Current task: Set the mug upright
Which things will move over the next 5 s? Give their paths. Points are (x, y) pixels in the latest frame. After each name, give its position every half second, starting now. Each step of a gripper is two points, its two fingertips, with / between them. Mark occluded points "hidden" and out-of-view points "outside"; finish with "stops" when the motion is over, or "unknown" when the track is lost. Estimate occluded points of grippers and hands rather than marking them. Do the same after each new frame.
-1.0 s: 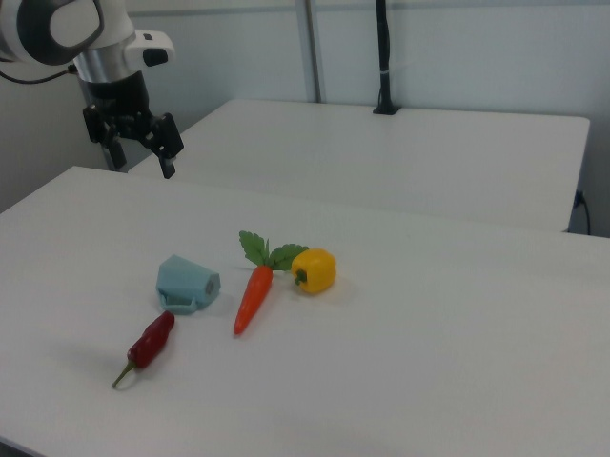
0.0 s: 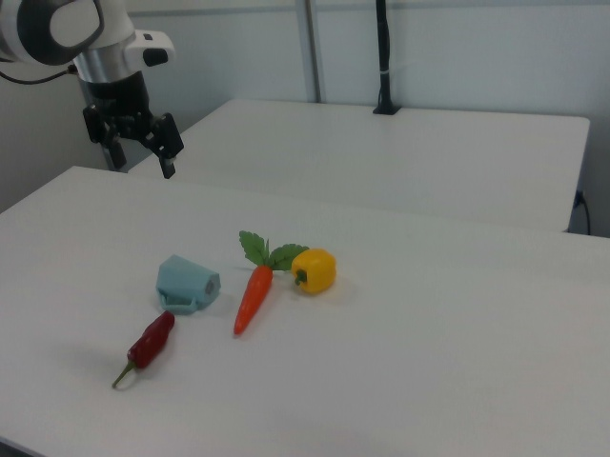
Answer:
light blue mug: (187, 285) (187, 285) (187, 285) (187, 285) (187, 285) (187, 285) (187, 285) (187, 285) (186, 284) (184, 284) (163, 267)
gripper: (170, 176)/(124, 167) (170, 175)/(124, 167) (170, 175)/(124, 167) (168, 179)/(123, 170) (163, 178)/(122, 168) (142, 194)/(117, 192) (155, 227)/(137, 230) (174, 246)/(157, 253) (189, 275)/(172, 285) (197, 279)/(190, 284) (175, 260)/(172, 261)

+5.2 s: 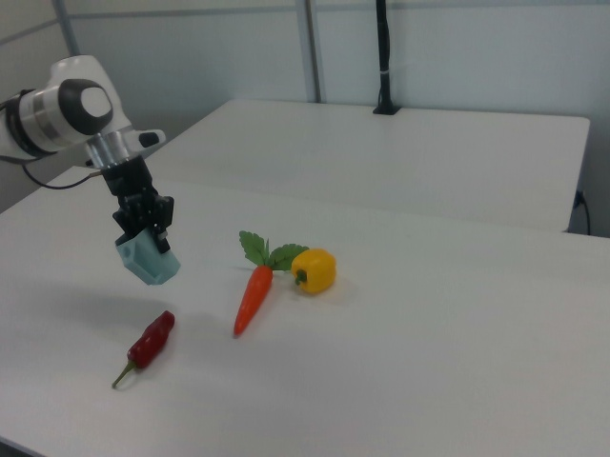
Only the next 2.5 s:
light blue mug: (148, 255) (159, 259) (170, 262) (181, 266) stops
gripper: (167, 252)/(163, 253) (188, 243)/(183, 242) (196, 262)/(192, 260) (202, 272)/(184, 265) (180, 221)/(141, 210) (140, 166)/(101, 153)

